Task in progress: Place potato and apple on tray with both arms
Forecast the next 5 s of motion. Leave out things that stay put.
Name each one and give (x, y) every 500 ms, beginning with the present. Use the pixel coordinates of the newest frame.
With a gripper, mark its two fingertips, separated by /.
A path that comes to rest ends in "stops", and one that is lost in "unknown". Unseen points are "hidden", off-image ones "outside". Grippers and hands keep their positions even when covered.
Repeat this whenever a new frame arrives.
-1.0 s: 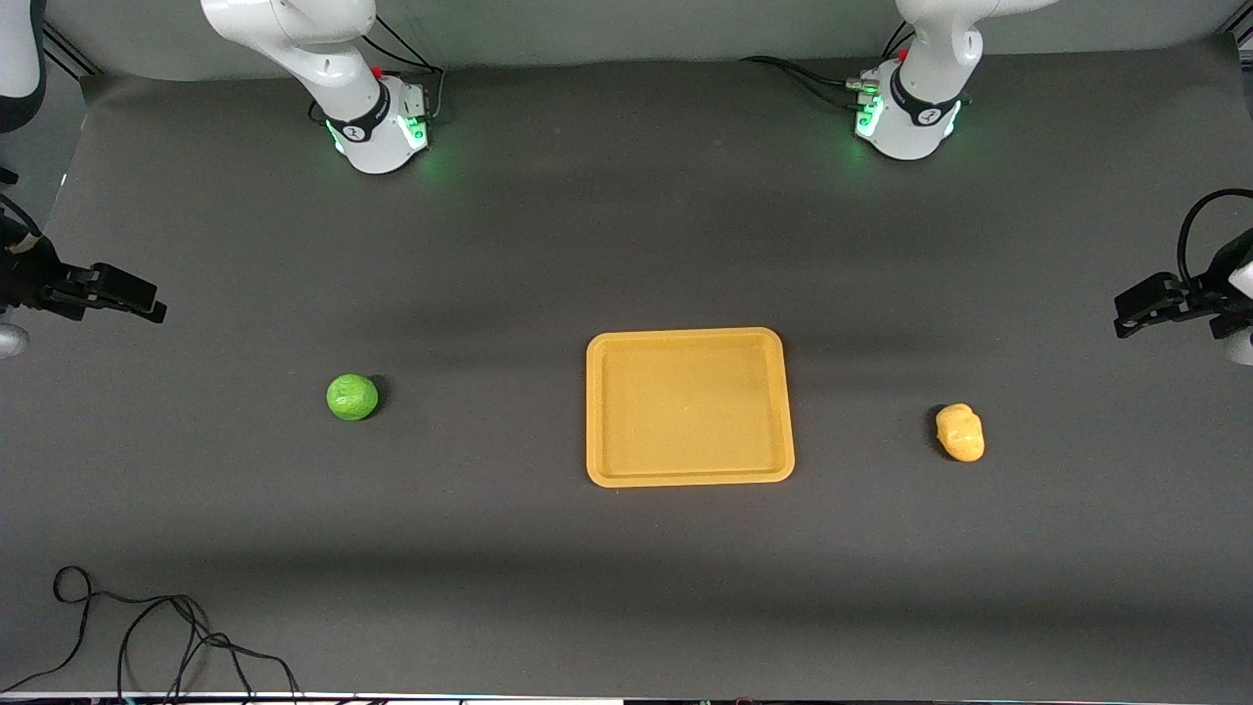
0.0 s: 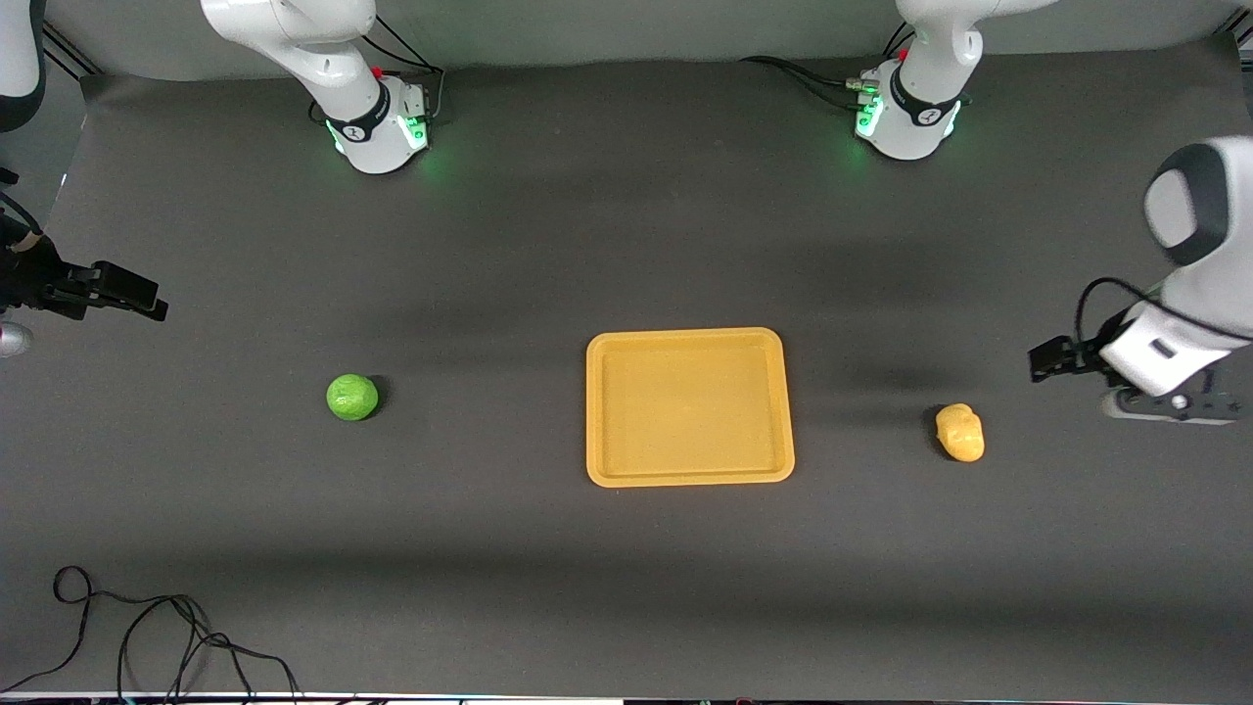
green apple: (352, 398) (352, 398) (352, 398) (352, 398) (352, 398) (350, 396) (344, 390) (409, 396) (534, 409) (643, 417) (656, 409)
yellow potato: (959, 431) (959, 431) (959, 431) (960, 432) (938, 418) (873, 370) hidden hidden hidden (752, 390) (752, 390)
robot's left gripper: (1034, 378)/(1103, 381) (943, 421)/(1000, 421) (933, 430)/(987, 431) (928, 435)/(978, 436) (938, 427)/(978, 425) (803, 365)/(845, 361) (729, 384)/(764, 380) (730, 393)/(777, 388) (744, 403)/(799, 395) (889, 401)/(956, 400) (1036, 360)/(1113, 361)
robot's right gripper: (88, 313)/(162, 314) (125, 338)/(194, 339) (231, 396)/(291, 393) (292, 401)/(343, 399) (317, 404)/(366, 402) (335, 405)/(375, 404) (320, 394)/(359, 393) (372, 411)/(418, 412) (510, 420)/(555, 427) (624, 421)/(666, 428) (640, 405)/(680, 411)

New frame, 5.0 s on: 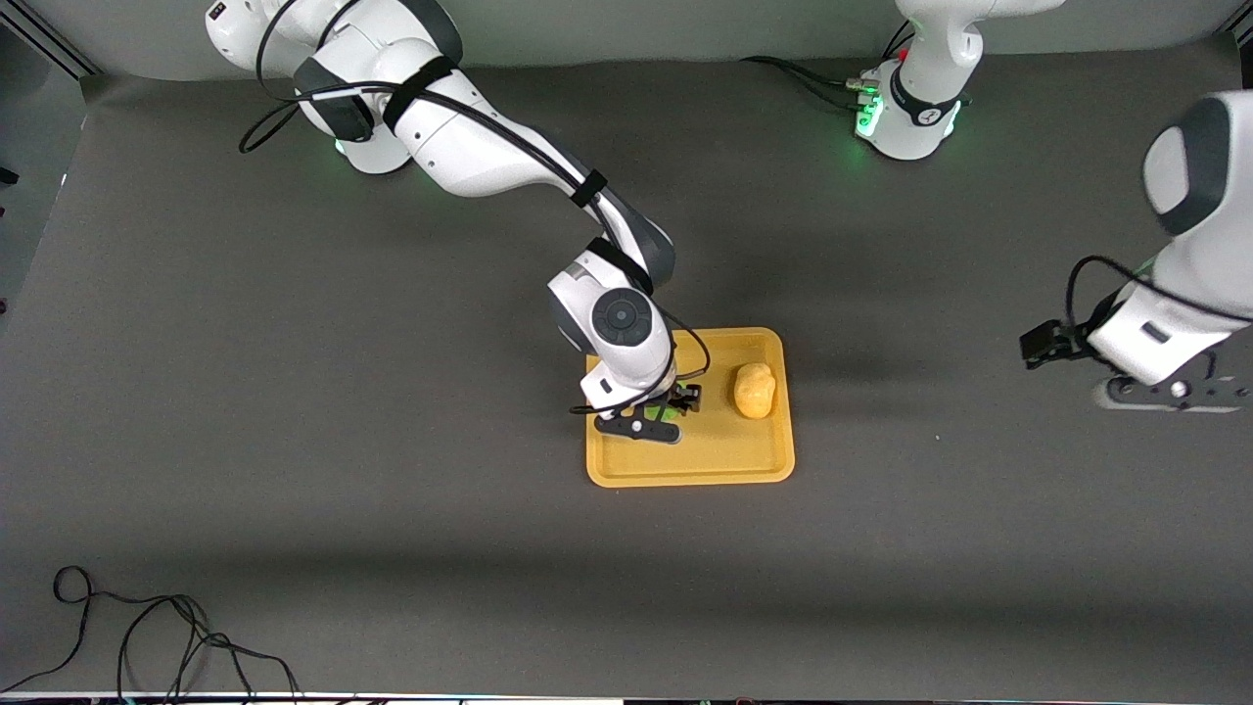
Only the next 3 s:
robot's left gripper: (1030, 363)/(1107, 365) (1084, 322)/(1169, 319) (1119, 300)/(1206, 292) (1101, 283)/(1187, 277) (1092, 281)/(1176, 279) (1093, 280)/(1178, 278) (1070, 296)/(1151, 297)
robot's right gripper: (641, 405)/(681, 411) (633, 412)/(673, 419) (628, 409)/(678, 419) (591, 419)/(645, 434) (424, 422)/(482, 437) (262, 375)/(325, 388) (122, 320)/(190, 327)

